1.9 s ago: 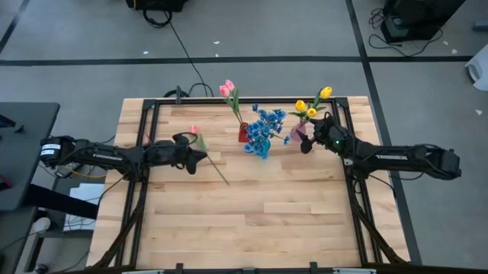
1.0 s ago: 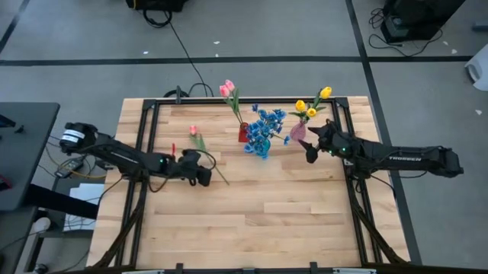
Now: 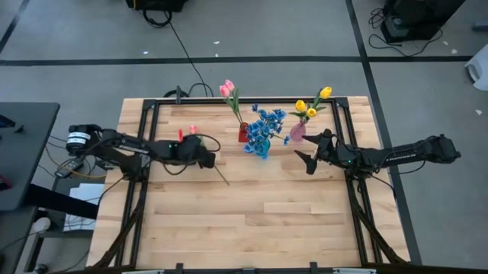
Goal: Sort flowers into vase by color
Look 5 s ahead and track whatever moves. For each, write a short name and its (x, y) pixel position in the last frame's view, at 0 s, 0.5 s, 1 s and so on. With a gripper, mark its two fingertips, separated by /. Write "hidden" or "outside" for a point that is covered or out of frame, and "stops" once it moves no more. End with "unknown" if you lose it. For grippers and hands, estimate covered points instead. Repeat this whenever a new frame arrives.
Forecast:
pink tulip: (205, 151) (205, 151) (201, 148) (200, 148) (199, 148) (200, 148) (198, 147) (202, 145) (219, 132) (235, 119) (249, 107)
robot's left gripper: (202, 154)/(208, 156) (202, 153)/(209, 155) (194, 144)/(199, 147) (193, 143)/(197, 145) (197, 146)/(202, 147) (197, 146)/(202, 147) (200, 147)/(201, 147) (202, 144)/(202, 144) (215, 148)/(215, 148) (229, 125)/(229, 125) (243, 111)/(243, 111)
robot's right gripper: (295, 150)/(302, 136) (294, 153)/(300, 138) (293, 155)/(299, 141) (291, 158)/(298, 144) (291, 159)/(296, 144) (290, 159)/(296, 144) (290, 159)/(296, 144) (290, 159)/(296, 145) (291, 155)/(297, 141) (291, 145)/(297, 128) (290, 142)/(298, 126)

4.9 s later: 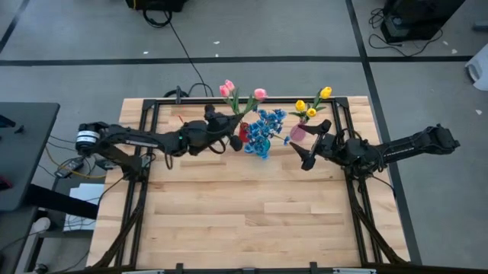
pink tulip: (249, 109) (251, 101) (251, 99) (254, 104) (255, 107) (252, 111) (249, 117) (254, 115) stops
blue flower bunch: (265, 132) (264, 131) (263, 130) (265, 129) (272, 126) stops
robot's left gripper: (241, 114)/(241, 114) (248, 102)/(248, 102) (249, 100)/(249, 100) (251, 103)/(251, 103) (254, 112)/(254, 112) (249, 111)/(249, 111) (246, 117)/(247, 118) (234, 118)/(238, 123) (196, 119)/(200, 123) (188, 124)/(192, 129) (184, 142)/(186, 148)
robot's right gripper: (290, 142)/(298, 126) (289, 145)/(296, 128) (289, 145)/(296, 128) (289, 145)/(296, 128) (289, 145)/(296, 128) (289, 146)/(296, 128) (289, 146)/(296, 128) (295, 148)/(300, 130) (308, 148)/(311, 130) (316, 139)/(321, 124) (309, 144)/(314, 131)

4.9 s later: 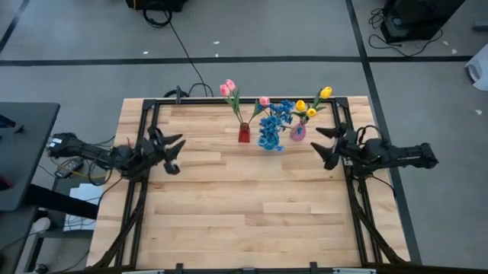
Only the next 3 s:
robot's left gripper: (183, 134)/(186, 140) (187, 165)/(187, 172) (188, 153)/(189, 160) (188, 153)/(189, 160) (181, 148)/(182, 155) stops

